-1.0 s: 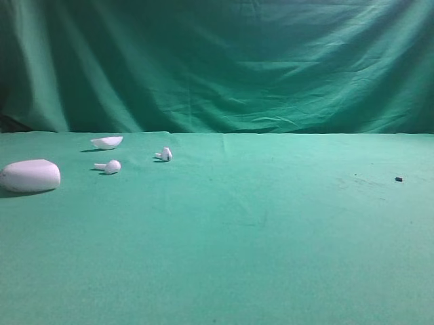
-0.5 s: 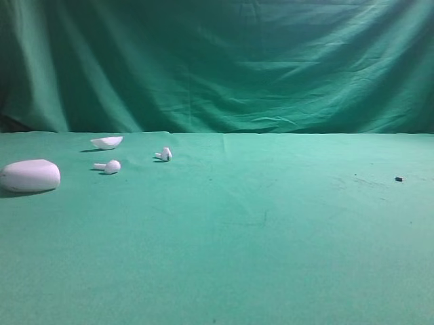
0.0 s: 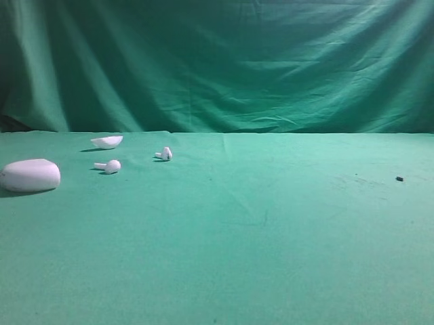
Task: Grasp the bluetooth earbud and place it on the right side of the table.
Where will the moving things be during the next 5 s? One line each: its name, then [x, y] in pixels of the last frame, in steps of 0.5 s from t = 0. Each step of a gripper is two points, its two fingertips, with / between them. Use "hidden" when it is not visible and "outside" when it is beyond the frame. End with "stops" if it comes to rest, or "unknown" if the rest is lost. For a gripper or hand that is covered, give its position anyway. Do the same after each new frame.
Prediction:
white bluetooth earbud: [164, 154] [164, 154] [164, 154] [164, 154] [164, 154] [164, 154] [164, 154] [170, 143] [180, 123] hidden hidden
black robot gripper: outside outside outside [283, 63]/[296, 66] [184, 114]/[197, 113] [150, 145]/[184, 141] [150, 161]/[182, 157] [163, 147]/[176, 146] [174, 127]/[186, 125] outside outside

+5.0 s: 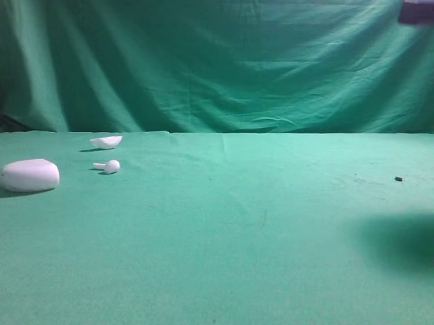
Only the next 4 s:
black robot gripper: outside outside [433, 179]/[433, 178] [421, 160]/[433, 159] [421, 80]/[433, 79] outside outside outside outside

